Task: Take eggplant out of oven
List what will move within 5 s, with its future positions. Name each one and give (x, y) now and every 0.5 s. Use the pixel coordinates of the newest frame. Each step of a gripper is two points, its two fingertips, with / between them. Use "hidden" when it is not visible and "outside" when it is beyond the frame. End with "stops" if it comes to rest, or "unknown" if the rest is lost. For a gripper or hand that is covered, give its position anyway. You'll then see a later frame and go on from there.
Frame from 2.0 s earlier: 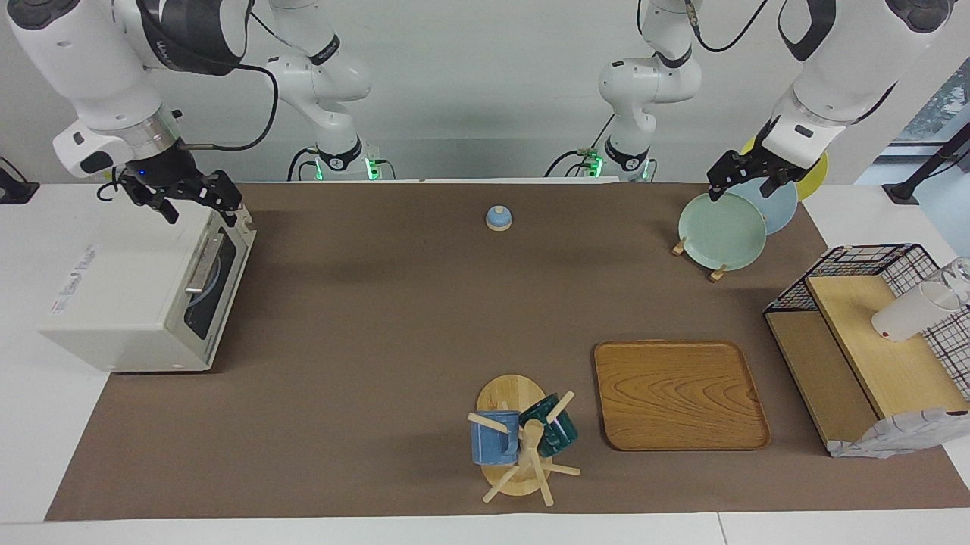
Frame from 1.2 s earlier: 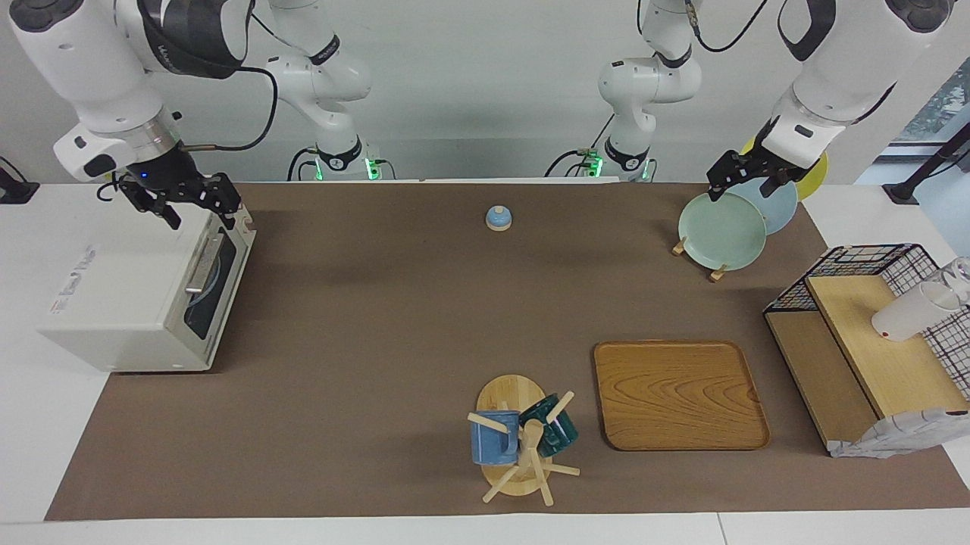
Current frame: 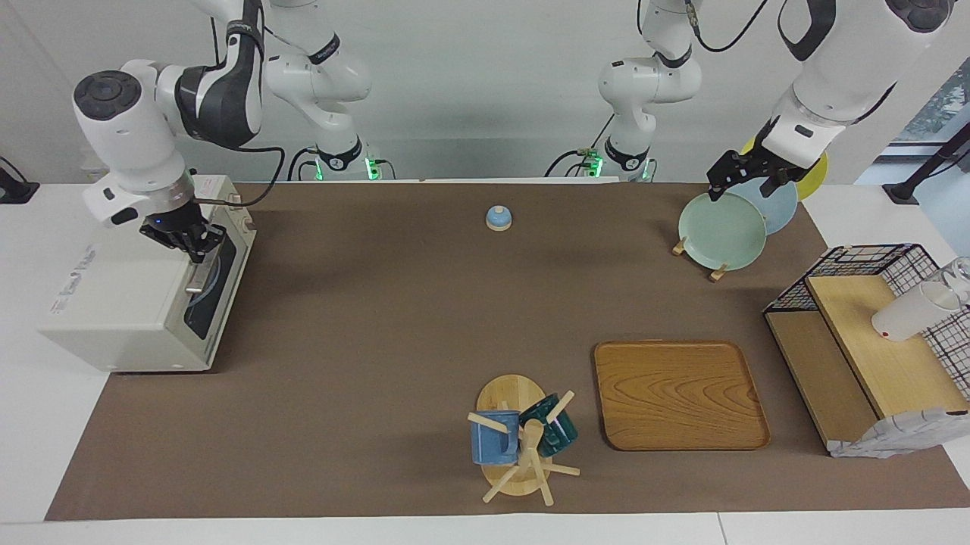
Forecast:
toaster oven door: (217, 288) (217, 288) (218, 288) (237, 290) (256, 298) (262, 303) stops
dark purple eggplant: hidden hidden hidden (197, 274) (207, 274) (212, 274) (214, 274) (225, 277) stops
robot's left gripper: (716, 196)/(764, 192) (716, 196)/(764, 192) (716, 196)/(764, 192) (716, 196)/(764, 192) (716, 196)/(764, 192) (717, 197)/(764, 192) (721, 208)/(764, 203) (719, 231)/(763, 227) (709, 246)/(753, 243) (706, 245)/(749, 242) (716, 244)/(746, 243)
robot's right gripper: (198, 259)/(199, 259) (204, 259)/(205, 259) (207, 260)/(207, 260) (260, 273)/(261, 273) (295, 297)/(296, 297) (303, 305)/(304, 305) (306, 306)/(306, 306) (305, 307)/(307, 307) (275, 286)/(306, 287) (258, 280)/(287, 282) (258, 282)/(276, 283)

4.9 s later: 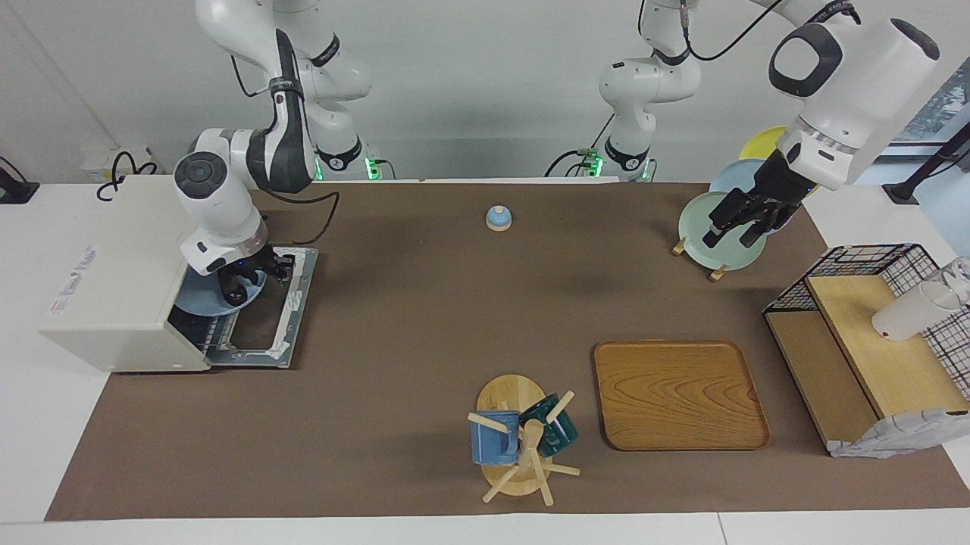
light blue plate: (220, 282) (224, 287) (295, 275) (382, 259) (473, 294) (490, 297) stops
dark purple eggplant: (227, 277) (233, 281) (307, 266) (392, 252) (482, 290) (499, 294) stops
robot's left gripper: (712, 244)/(746, 243) (716, 245)/(744, 243) (708, 241)/(744, 242) (703, 228)/(746, 235) (706, 227)/(750, 233) (708, 228)/(750, 232) (703, 229)/(744, 231) (656, 234)/(693, 229) (527, 262)/(560, 246) (492, 294)/(522, 274) (492, 313)/(521, 295)
robot's right gripper: (256, 282)/(283, 283) (269, 281)/(271, 281) (340, 266)/(341, 266) (428, 256)/(430, 256) (512, 295)/(513, 295) (528, 302)/(534, 303) (513, 295)/(526, 296) (398, 298)/(398, 298) (325, 309)/(325, 309) (309, 314)/(309, 314) (303, 311)/(303, 311)

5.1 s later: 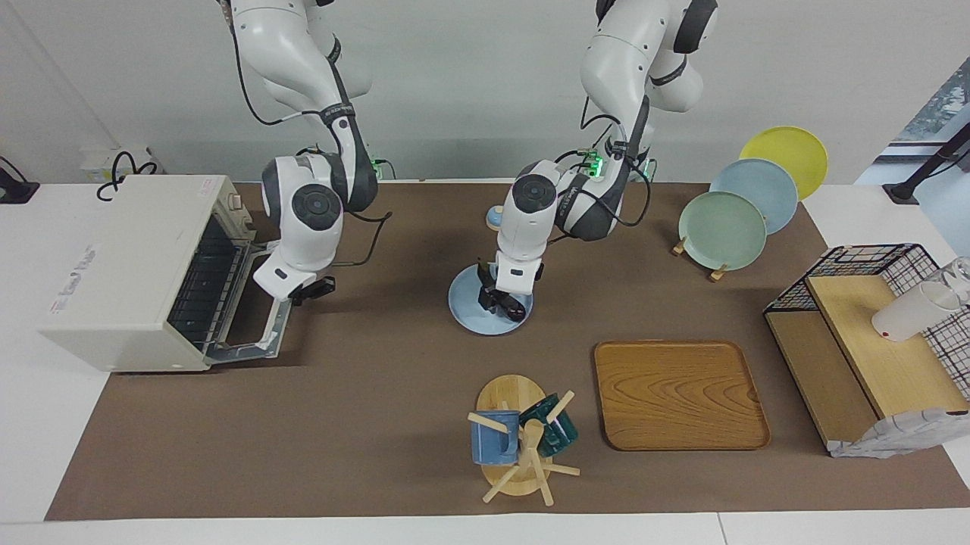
toaster oven door: (258, 300) (223, 288) stops
dark purple eggplant: (500, 295) (503, 296) (551, 305) (601, 316) (679, 361) (684, 385) stops
robot's left gripper: (492, 313)/(521, 295) (497, 309)/(510, 301) (501, 309)/(514, 302) (600, 330)/(615, 324) (679, 370)/(695, 367) (680, 395)/(696, 393) (670, 390)/(711, 385) (715, 337)/(761, 332) (724, 231)/(773, 227) (702, 205)/(747, 200) (713, 188)/(761, 183)
robot's right gripper: (298, 305)/(299, 305) (222, 262)/(223, 262) (233, 209)/(233, 209) (229, 216)/(250, 216) (202, 217)/(257, 216) (199, 217)/(254, 216) (197, 216)/(253, 215) (197, 216)/(253, 215) (196, 215)/(252, 214) (188, 213)/(242, 215) (187, 212)/(242, 215)

